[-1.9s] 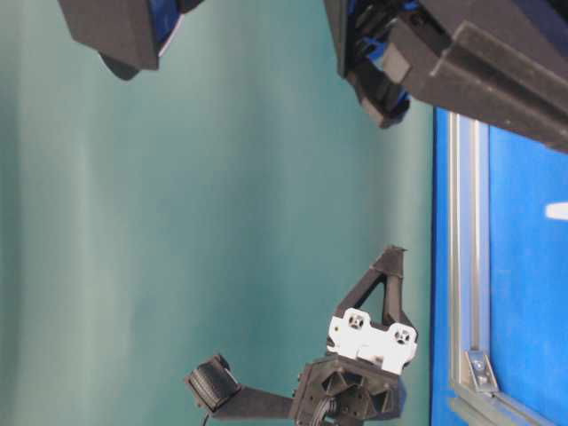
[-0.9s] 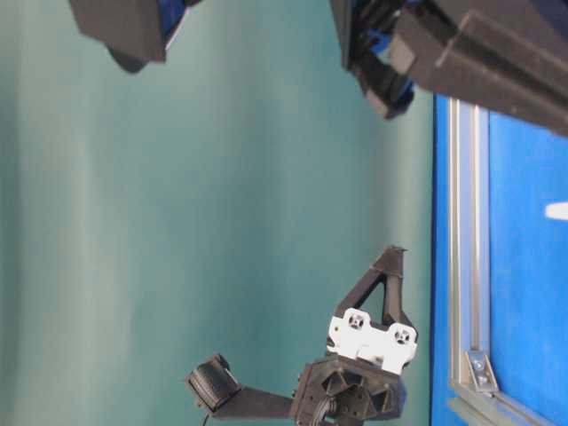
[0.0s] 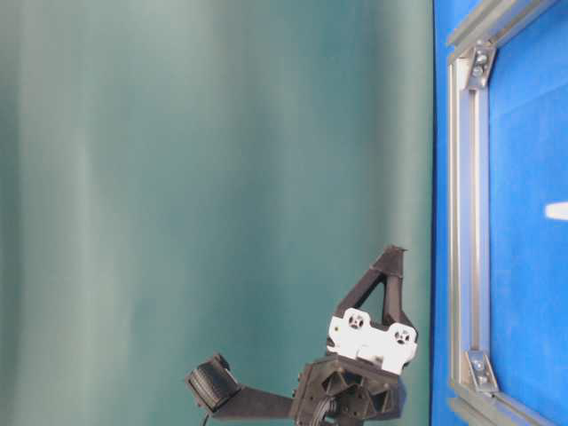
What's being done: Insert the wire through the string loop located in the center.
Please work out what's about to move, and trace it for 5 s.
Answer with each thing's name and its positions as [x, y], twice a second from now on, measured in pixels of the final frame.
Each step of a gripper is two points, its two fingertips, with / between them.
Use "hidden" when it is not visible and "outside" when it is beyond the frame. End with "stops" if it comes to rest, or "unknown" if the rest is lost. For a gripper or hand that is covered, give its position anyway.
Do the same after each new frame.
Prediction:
black USB cable: hidden [558, 106] [554, 112] [554, 112] [553, 112] [553, 113] [553, 113] [553, 126] [561, 187] [565, 221] [565, 222]
left gripper: [395, 247]/[401, 248] [395, 247]/[401, 248] [395, 247]/[401, 248] [395, 247]/[401, 248] [395, 247]/[401, 248] [395, 247]/[401, 248] [395, 247]/[401, 248] [395, 247]/[401, 248] [395, 247]/[401, 248] [398, 245]/[404, 247] [410, 240]/[417, 243]
right gripper: outside [546, 43]/[556, 38] [539, 49]/[550, 43] [538, 50]/[549, 43] [537, 50]/[549, 44] [537, 51]/[548, 44] [537, 51]/[548, 45] [539, 65]/[550, 59] [553, 133]/[562, 128] [562, 173]/[566, 167] [564, 178]/[566, 173]

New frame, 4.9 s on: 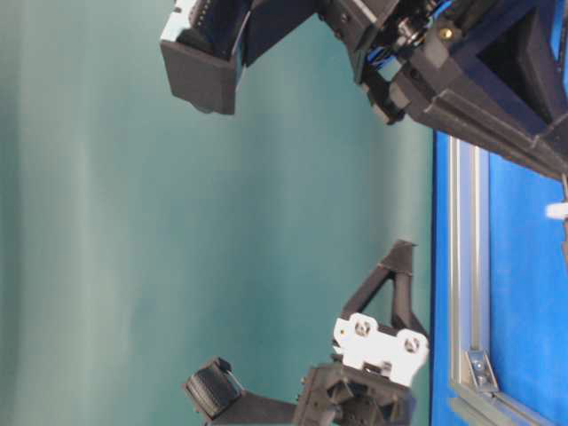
black USB cable: [565, 222] [565, 222] [565, 222] [564, 229] [564, 226] [564, 222] [564, 222] [563, 221] [563, 217] [563, 212] [562, 262]
left gripper: [403, 241]/[410, 244] [435, 236]/[444, 240] [492, 253]/[509, 259] [498, 251]/[516, 259] [517, 245]/[547, 265] [556, 241]/[566, 264] [556, 242]/[566, 264] [557, 244]/[566, 265] [560, 254]/[566, 269] [564, 264]/[566, 273] outside
right gripper: [564, 178]/[566, 173] [564, 178]/[566, 173] [564, 178]/[566, 173] [560, 181]/[566, 176] [560, 181]/[566, 176] [560, 181]/[566, 176] [560, 181]/[566, 176] [559, 181]/[566, 174] [556, 181]/[566, 167] [552, 182]/[566, 159] [549, 184]/[566, 153]

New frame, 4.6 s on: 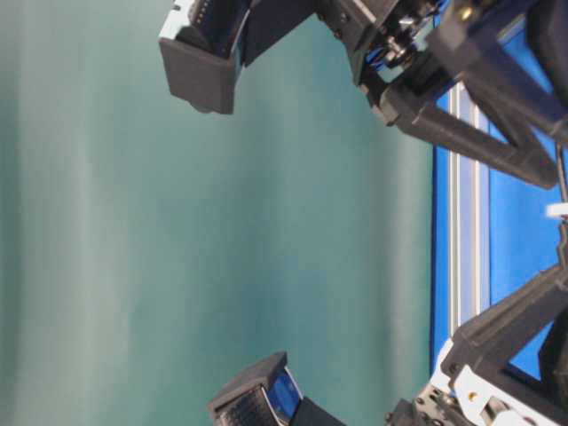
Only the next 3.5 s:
black USB cable: [563, 211] [562, 275] [561, 339] [561, 391] hidden hidden hidden hidden
right gripper: [551, 182]/[566, 158] [549, 185]/[566, 152] [547, 188]/[566, 147] [546, 189]/[566, 141] [551, 185]/[566, 136] [523, 179]/[552, 131] [487, 174]/[533, 125] [451, 168]/[513, 120]

